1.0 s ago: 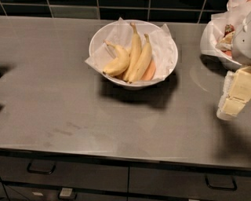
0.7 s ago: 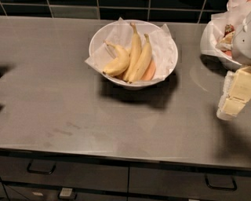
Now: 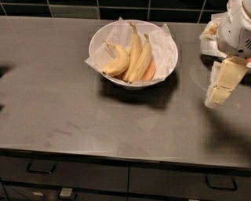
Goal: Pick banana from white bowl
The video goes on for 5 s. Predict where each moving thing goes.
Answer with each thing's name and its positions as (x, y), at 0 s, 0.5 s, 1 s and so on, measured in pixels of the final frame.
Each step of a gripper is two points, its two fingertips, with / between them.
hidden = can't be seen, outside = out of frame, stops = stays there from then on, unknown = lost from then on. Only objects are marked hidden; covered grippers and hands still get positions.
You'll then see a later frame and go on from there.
robot gripper: (210, 105)/(200, 37) (187, 89)/(168, 24) (179, 83)/(158, 18) (166, 76)/(141, 14) (157, 71)/(130, 13) (148, 67)/(121, 12) (140, 64)/(112, 10) (132, 62)/(104, 12) (123, 61)/(98, 20) (120, 62)/(97, 26) (120, 70)/(97, 32)

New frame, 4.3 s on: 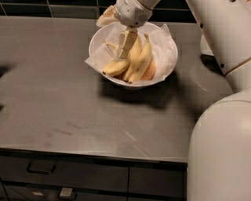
curved yellow banana: (118, 60) (118, 60) (118, 60) (118, 60) (117, 60) (116, 59) (116, 53) (121, 51) (130, 44) (132, 34) (135, 27)
robot gripper: (120, 59)/(97, 24) (120, 67)/(97, 30) (121, 75)/(97, 36) (120, 80)/(98, 43) (117, 79)/(100, 50) (114, 77)/(102, 57) (110, 71)/(104, 58) (114, 70)/(109, 57) (121, 63)/(117, 53) (122, 51)/(119, 40) (124, 43)/(121, 32)

